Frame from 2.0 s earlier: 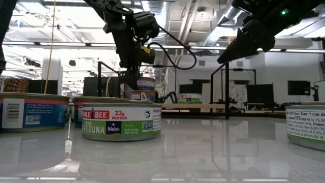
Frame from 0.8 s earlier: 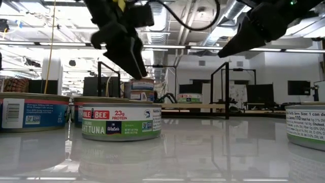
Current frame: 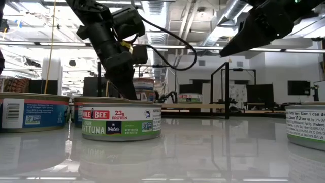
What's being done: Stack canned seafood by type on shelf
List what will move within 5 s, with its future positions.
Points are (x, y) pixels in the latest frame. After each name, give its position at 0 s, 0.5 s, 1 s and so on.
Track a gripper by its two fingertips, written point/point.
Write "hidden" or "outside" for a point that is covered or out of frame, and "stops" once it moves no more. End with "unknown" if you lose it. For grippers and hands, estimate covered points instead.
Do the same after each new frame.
blue and pink seafood can: hidden (136, 99) (138, 99) (139, 100) (141, 101) (141, 101) (142, 101) (142, 101) (139, 101) (135, 99) (130, 85)
robot's left gripper: (135, 105)/(136, 105) (127, 110)/(127, 110) (125, 100)/(125, 100) (136, 75)/(133, 80) (150, 82)/(138, 88) (152, 81)/(138, 87) (146, 86)/(129, 89) (149, 90)/(125, 92) (140, 100)/(118, 99) (134, 99)/(121, 99) (125, 88)/(116, 87)
robot's right gripper: (220, 55)/(220, 53) (219, 54)/(219, 53) (219, 54)/(219, 53) (223, 56)/(222, 54) (245, 50)/(238, 53) (251, 50)/(242, 52) (248, 41)/(239, 47) stops

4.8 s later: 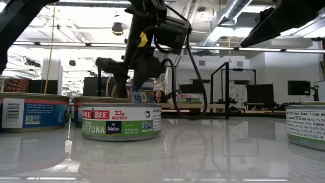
blue and pink seafood can: (135, 96) (123, 70) (147, 42) (146, 51) (145, 60) (145, 68) stops
robot's left gripper: (129, 94)/(117, 95) (123, 69)/(117, 66) (146, 47)/(144, 40) (144, 60)/(147, 53) (139, 69)/(143, 62) (139, 70)/(143, 63) (138, 72)/(143, 65) stops

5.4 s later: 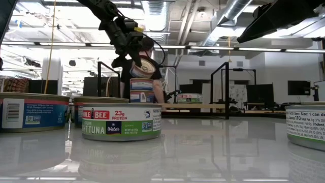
robot's left gripper: (134, 74)/(140, 67) (130, 76)/(136, 69) (131, 76)/(138, 68) (131, 76)/(138, 69) (133, 74)/(138, 68) (131, 74)/(136, 68) (131, 74)/(135, 69) (134, 61)/(138, 57) (146, 44)/(143, 35) (130, 66)/(117, 58) (140, 64)/(124, 59)
robot's right gripper: (246, 35)/(237, 41) (245, 34)/(236, 40) (245, 34)/(236, 40) (245, 34)/(236, 40) (244, 32)/(235, 38) (243, 32)/(234, 38) (240, 33)/(232, 39) (241, 34)/(233, 40) (244, 39)/(236, 44) (236, 49)/(231, 52) (266, 73)/(262, 74)

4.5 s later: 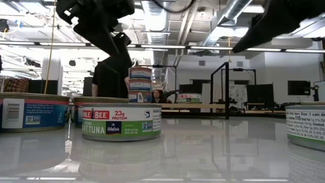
blue and pink seafood can: (323, 114) (323, 114) (323, 114) (323, 114) (323, 114) (319, 114) (312, 114) (289, 114) (245, 114) (244, 114) (253, 107)
robot's left gripper: (130, 66)/(117, 58) (140, 64)/(124, 59) (141, 69)/(132, 63) (140, 53)/(121, 45) (140, 58)/(123, 51) (140, 58)/(124, 52) (139, 61)/(123, 56) (140, 58)/(126, 51) (139, 61)/(123, 55) (139, 63)/(127, 54) (138, 65)/(126, 57)
robot's right gripper: (236, 49)/(231, 52) (266, 73)/(262, 74) (324, 80)/(316, 80) (313, 81)/(307, 80) outside (266, 105)/(266, 103) (312, 93)/(307, 93) (273, 108)/(271, 105) (253, 91)/(252, 90) (254, 106)/(255, 106) (264, 116)/(264, 116)

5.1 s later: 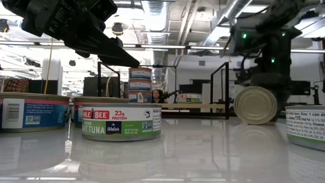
blue and pink seafood can: (255, 105) (251, 105) (250, 105) (250, 105) (250, 105) (250, 105) (249, 105) (240, 100) (204, 68) (159, 50) (141, 53)
robot's left gripper: (138, 65)/(126, 57) (138, 66)/(125, 58) (154, 52)/(151, 43) (176, 45)/(177, 35) (215, 79)/(220, 76) (232, 89)/(236, 89) (245, 92)/(248, 95) (240, 103)/(242, 106) (202, 59)/(200, 59) (151, 46)/(151, 51) (138, 51)/(138, 58)
robot's right gripper: (271, 122)/(272, 122) (266, 99)/(266, 100) (291, 96)/(288, 95) (274, 105)/(272, 102) (276, 88)/(273, 87) (288, 90)/(285, 89) (296, 91)/(292, 90) (296, 90)/(291, 90) (288, 85)/(284, 85) (270, 73)/(267, 73) (262, 73)/(260, 72)

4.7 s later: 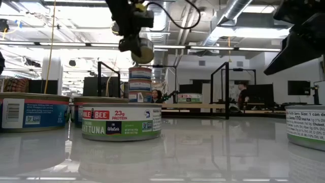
blue and pink seafood can: (143, 51) (141, 54) (139, 57) (140, 59) stops
green and white tuna can: (323, 127) (323, 127) (323, 127) (323, 127) (323, 127) (323, 127) (323, 127) (322, 122) (321, 111) (320, 101) (320, 102)
robot's left gripper: (140, 48)/(140, 54) (141, 54)/(141, 60) (138, 57)/(137, 64) (139, 53)/(138, 63) (137, 48)/(136, 54) (135, 67)/(128, 64) (149, 67)/(137, 63) (158, 60)/(148, 57) (161, 56)/(155, 55) (160, 56)/(157, 57) (159, 57)/(156, 59)
robot's right gripper: (264, 73)/(263, 72) (262, 73)/(260, 72) (262, 73)/(260, 72) (261, 73)/(260, 72) (261, 73)/(260, 72) (260, 70)/(258, 70) (256, 59)/(251, 64) (313, 70)/(300, 81) outside/(320, 119) (302, 122)/(302, 122) (283, 75)/(282, 76)

